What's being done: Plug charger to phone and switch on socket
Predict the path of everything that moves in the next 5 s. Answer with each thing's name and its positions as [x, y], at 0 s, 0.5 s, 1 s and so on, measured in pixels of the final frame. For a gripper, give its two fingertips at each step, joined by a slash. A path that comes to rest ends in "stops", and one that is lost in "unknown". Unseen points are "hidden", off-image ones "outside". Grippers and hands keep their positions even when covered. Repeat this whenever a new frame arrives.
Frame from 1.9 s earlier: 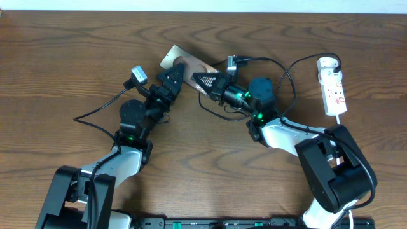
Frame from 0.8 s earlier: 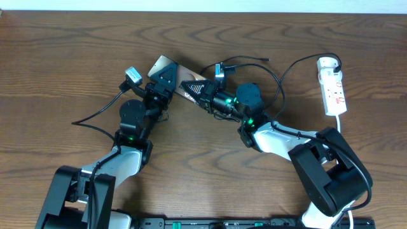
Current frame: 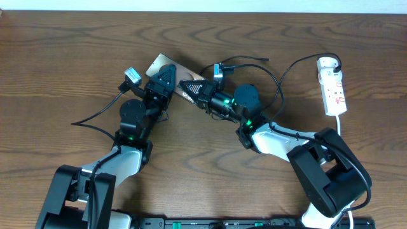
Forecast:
Galaxy smartphone: [176, 79] [174, 80] [156, 77] [156, 75] [160, 77] [161, 77] [161, 77] [162, 78] stops
black charger cable: [258, 83] [258, 83] [258, 83] [258, 83] [258, 83] [258, 83] [258, 83] [258, 83] [258, 83] [258, 83] [263, 96]
robot's left gripper: [172, 70]/[173, 66] [172, 69]/[173, 68] [150, 68]/[150, 67] [155, 65]/[155, 65] [161, 71]/[161, 71] [163, 69]/[163, 68] [164, 69]/[163, 68] [165, 70]/[165, 69] stops
robot's right gripper: [180, 85]/[180, 85] [176, 82]/[181, 92] [218, 64]/[221, 75] [223, 86]/[233, 101] [238, 91]/[259, 98] [241, 82]/[264, 88] [237, 52]/[254, 65] [237, 54]/[247, 69] [249, 44]/[255, 61] [249, 56]/[250, 59] [248, 60]/[248, 60]

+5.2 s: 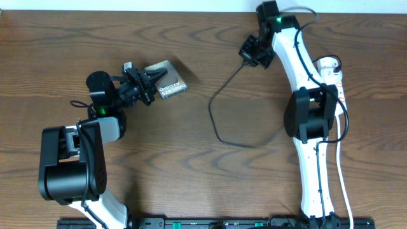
Galaxy smartphone: [164, 80] [165, 81] [160, 79] [164, 64] [167, 61] [169, 62] stops
black charger cable: [265, 101] [268, 118] [274, 127] [273, 130] [268, 130] [264, 130] [261, 127] stops
robot's left gripper: [166, 72]/[166, 71] [165, 73]/[165, 72] [158, 73]/[157, 73] [165, 51]/[165, 50] [169, 52]/[169, 52] [171, 53]/[171, 52] [171, 52]/[171, 51] stops
robot's right gripper: [244, 63]/[244, 63] [218, 84]/[218, 84] [223, 105]/[223, 105] [223, 110]/[223, 110] [198, 124]/[198, 124] [192, 118]/[192, 118] [189, 112]/[189, 112] [195, 105]/[195, 105] [189, 111]/[189, 111] stops

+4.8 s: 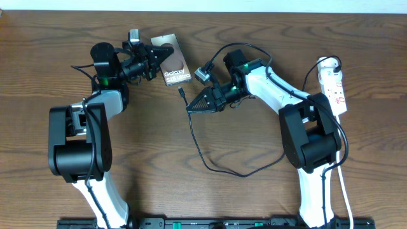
black charger cable: [261, 126] [261, 125] [261, 125] [260, 125] [261, 123] [261, 123] [261, 123] [261, 123] [263, 123] [272, 130] [278, 135]
robot's right gripper: [188, 110]/[188, 110] [188, 108]/[188, 108] [188, 107]/[188, 107] [187, 106]/[187, 106] [190, 104]/[190, 104] [190, 103]/[190, 103] [187, 105]/[187, 105] [187, 104]/[187, 104] [194, 103]/[194, 103] [211, 116]/[211, 116] [223, 128]/[236, 129]

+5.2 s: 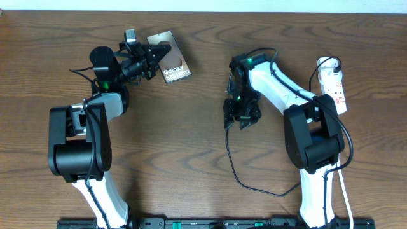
Galaxy smartphone: [169, 57] [168, 57] [167, 57] [166, 57] [166, 57] [167, 59] [175, 60] [187, 60] [187, 56] stops
black charger cable: [280, 136] [280, 136] [280, 136] [280, 136] [279, 136] [273, 134] [269, 132] [270, 130] [268, 128] stops
robot's left gripper: [170, 47]/[169, 47] [170, 47]/[169, 47] [167, 47]/[167, 46] [166, 47]/[166, 46] [166, 47]/[166, 46] [168, 49]/[168, 48] [175, 52]/[175, 51] [189, 49]/[189, 49] stops
robot's right gripper: [226, 128]/[240, 128] [224, 109]/[232, 108] [223, 113]/[234, 112] [226, 116]/[235, 116] [230, 118]/[230, 118] [206, 108]/[206, 108] [205, 108]/[205, 108] [205, 103]/[205, 103] [203, 100]/[203, 100] [202, 96]/[202, 96] [202, 94]/[202, 94]

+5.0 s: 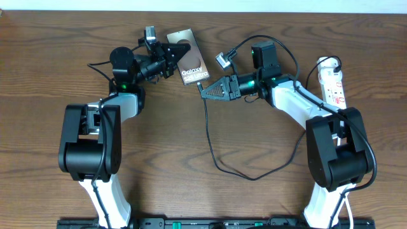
robot's left gripper: [189, 46]/[189, 46] [189, 46]/[189, 46] [189, 46]/[189, 46] [189, 46]/[189, 46] [189, 46]/[189, 45] [189, 46]/[189, 45] [189, 46]/[189, 45] [189, 46]/[189, 45] [189, 46]/[189, 45] [193, 45]/[193, 45] [197, 49]/[197, 49]
robot's right gripper: [202, 94]/[202, 94] [201, 93]/[201, 93] [199, 93]/[199, 93] [199, 93]/[199, 93] [200, 93]/[200, 93] [200, 92]/[200, 92] [200, 92]/[200, 92] [200, 92]/[200, 92] [201, 91]/[201, 91] [201, 90]/[201, 90] [200, 85]/[203, 89]

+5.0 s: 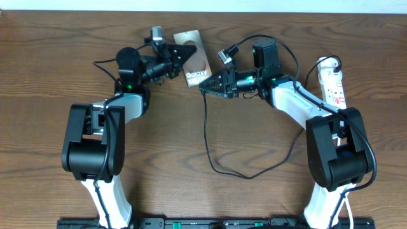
Galaxy smartphone: [193, 59] [179, 66] [180, 90] [181, 101] stops
black charger cable: [266, 125] [263, 127] [266, 138] [267, 143] stops
robot's left gripper: [197, 49]/[197, 49] [181, 60]/[181, 60] [183, 90]/[184, 89] [175, 97]/[189, 83] [142, 110]/[160, 93] [121, 96]/[145, 83] [117, 97]/[142, 85] stops
robot's right gripper: [200, 85]/[203, 89] [210, 73]/[216, 79] [224, 79]/[242, 80] [228, 86]/[249, 88] [275, 90]/[305, 96] [331, 91]/[362, 107] [342, 83]/[368, 100] [346, 83]/[372, 100] [345, 82]/[371, 99] [343, 83]/[368, 100] [342, 82]/[366, 99]

